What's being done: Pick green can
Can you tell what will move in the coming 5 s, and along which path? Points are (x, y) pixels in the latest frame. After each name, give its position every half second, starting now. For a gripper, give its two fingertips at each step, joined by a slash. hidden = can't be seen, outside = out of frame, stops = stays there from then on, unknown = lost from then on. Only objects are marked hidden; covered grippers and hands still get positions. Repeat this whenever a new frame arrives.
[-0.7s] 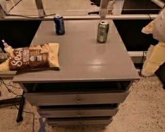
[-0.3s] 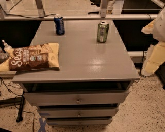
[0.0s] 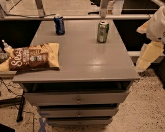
green soda can: (103, 32) (103, 32) (103, 32) (103, 32) (103, 32) (103, 32) (103, 32) (103, 32) (103, 31) (104, 29) (104, 26)
robot gripper: (139, 71)/(137, 30) (129, 59)/(133, 26) (120, 51)/(128, 24) (112, 45)/(123, 24) (108, 44)/(120, 25) (105, 41)/(119, 24) (102, 37)/(119, 24) (99, 36)/(114, 24) (98, 34)/(110, 25) (99, 32)/(106, 26) (98, 29)/(105, 24)

